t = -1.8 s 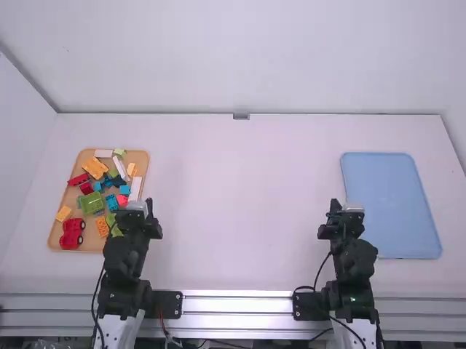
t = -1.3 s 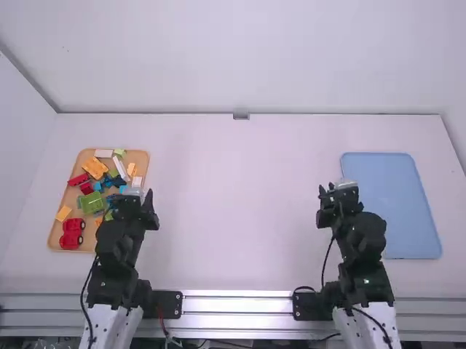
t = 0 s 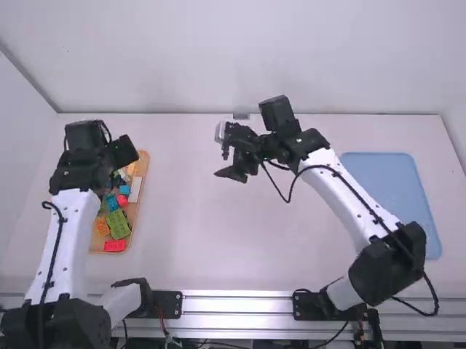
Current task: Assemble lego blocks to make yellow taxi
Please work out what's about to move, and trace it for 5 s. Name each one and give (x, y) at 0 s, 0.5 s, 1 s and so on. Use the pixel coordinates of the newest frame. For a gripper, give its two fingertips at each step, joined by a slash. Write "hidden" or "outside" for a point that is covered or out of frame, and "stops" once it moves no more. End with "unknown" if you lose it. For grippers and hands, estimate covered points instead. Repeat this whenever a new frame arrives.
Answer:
yellow lego car base: hidden (95, 168) (95, 168) (95, 168) (95, 168) (95, 168) (94, 167) (88, 164) (116, 164) (187, 185) (226, 213)
robot's left gripper: (100, 159)/(130, 145) (66, 188)/(94, 164) (55, 200)/(78, 173) (74, 170)/(97, 151) (86, 177)/(102, 164) (89, 176)/(104, 163) (91, 179)/(107, 166) (93, 180)/(105, 170) (92, 166)/(107, 157) (182, 194)/(194, 203) (219, 212)/(222, 227)
robot's right gripper: (216, 173)/(220, 142) (204, 169)/(208, 139) (203, 166)/(207, 135) (204, 166)/(207, 134) (204, 165)/(207, 133) (204, 164)/(207, 133) (203, 164)/(207, 133) (203, 164)/(207, 133) (204, 166)/(208, 135) (227, 175)/(229, 146) (245, 172)/(249, 141)

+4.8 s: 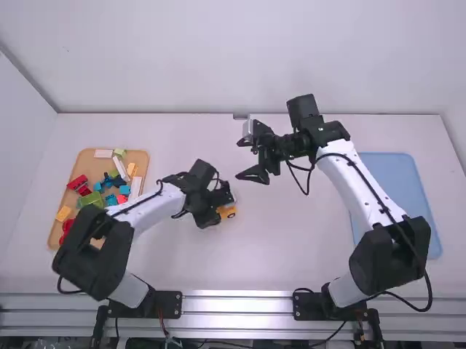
robot's left gripper: (211, 208)/(217, 222) (224, 208)/(223, 224) (222, 205)/(220, 232) (173, 163)/(192, 184) (91, 200)/(119, 179) (55, 223)/(68, 190) (69, 193)/(95, 169) (41, 215)/(61, 189) (47, 220)/(68, 196) (38, 212)/(69, 202) (49, 206)/(67, 213)
robot's right gripper: (237, 176)/(239, 145) (244, 172)/(253, 142) (241, 169)/(250, 140) (217, 170)/(223, 135) (199, 170)/(202, 140) (204, 164)/(208, 133) (200, 168)/(203, 136) (203, 167)/(206, 136) (206, 164)/(210, 133) (210, 161)/(214, 131) (211, 158)/(216, 128)

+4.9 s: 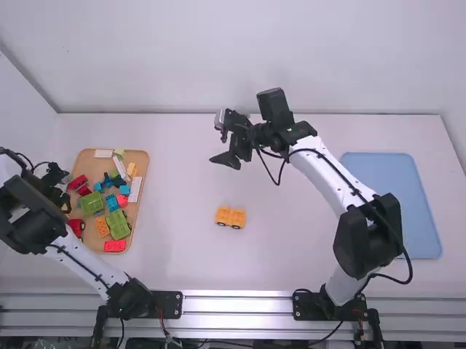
yellow lego brick: (63, 214) (63, 214) (62, 214) (62, 214) (62, 214) (63, 214) (63, 214) hidden hidden (84, 157) (156, 127)
robot's left gripper: (50, 205)/(69, 212) (50, 208)/(62, 214) (58, 212)/(67, 216) (60, 215)/(69, 219) (60, 216)/(70, 219) (58, 214)/(69, 217) (59, 216)/(70, 218) (62, 219)/(73, 219) (60, 221)/(69, 220) (75, 176)/(83, 176) (165, 122)/(170, 129)
robot's right gripper: (212, 159)/(217, 128) (209, 158)/(214, 127) (212, 158)/(218, 128) (212, 158)/(218, 128) (215, 159)/(220, 128) (216, 158)/(222, 128) (217, 159)/(222, 128) (221, 157)/(226, 127) (222, 156)/(228, 126) (221, 154)/(227, 123) (231, 148)/(237, 119)

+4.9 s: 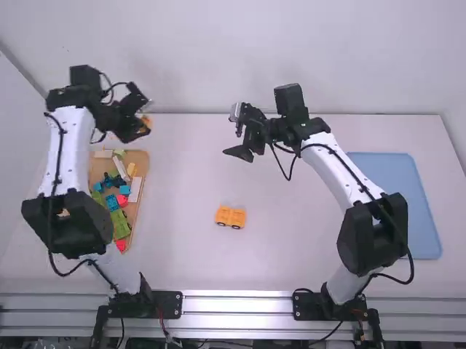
yellow lego brick: (143, 124) (208, 142) (225, 143) (234, 143) (234, 141) (240, 139) (253, 149) (262, 178) (271, 207) (276, 223) (275, 220)
robot's left gripper: (142, 125)/(148, 131) (210, 143)/(211, 150) (234, 148)/(235, 156) (238, 144)/(238, 153) (238, 143)/(238, 152) (239, 134)/(238, 163) (229, 138)/(235, 163) (198, 108)/(221, 132) (160, 143)/(193, 156) (163, 142)/(195, 154) (168, 142)/(199, 155)
robot's right gripper: (225, 150)/(231, 120) (248, 142)/(253, 112) (236, 150)/(238, 125) (234, 149)/(234, 130) (234, 145)/(234, 135) (232, 142)/(232, 133) (253, 156)/(259, 151) (260, 191)/(268, 187) (263, 214)/(271, 213) (273, 220)/(281, 222) (267, 212)/(276, 212)

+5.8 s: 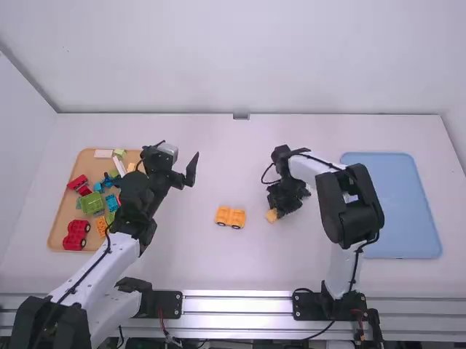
robot's left gripper: (165, 142)/(197, 154) (166, 142)/(197, 154) (166, 143)/(197, 155) (166, 143)/(197, 155) (166, 143)/(197, 155) (166, 143)/(197, 155) (167, 144)/(198, 156) (168, 147)/(198, 159) (176, 153)/(204, 167) (217, 172)/(226, 201) (230, 192)/(224, 221)
robot's right gripper: (274, 211)/(279, 217) (274, 211)/(277, 218) (273, 210)/(276, 217) (275, 209)/(278, 216) (275, 214)/(276, 222) (273, 210)/(275, 224) (274, 212)/(280, 238) (277, 153)/(304, 169) (286, 153)/(315, 150) (254, 181)/(275, 160) (261, 202)/(279, 181)

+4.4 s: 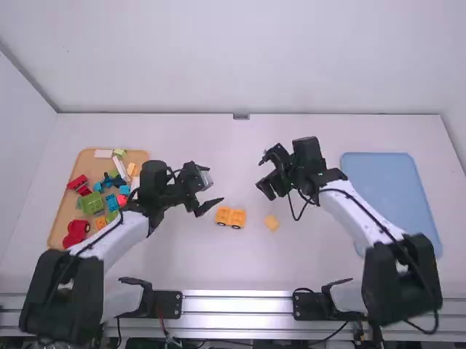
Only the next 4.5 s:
yellow lego brick: (272, 222) (272, 222) (272, 222) (272, 222) (271, 222) (263, 215) (254, 205) (249, 204) (245, 208) (242, 212)
robot's left gripper: (209, 170)/(222, 198) (230, 189)/(226, 218) (231, 186)/(225, 216) (233, 185)/(227, 215) (233, 185)/(227, 215) (231, 187)/(226, 217) (230, 200)/(227, 228) (235, 206)/(232, 233) (234, 209)/(233, 225) (237, 209)/(236, 225)
robot's right gripper: (258, 184)/(279, 166) (259, 198)/(277, 177) (261, 223)/(277, 202) (263, 226)/(277, 208) (266, 227)/(272, 220) (262, 217)/(266, 211) (249, 209)/(251, 202) (247, 208)/(248, 200) (245, 211)/(246, 203) (241, 214)/(241, 206)

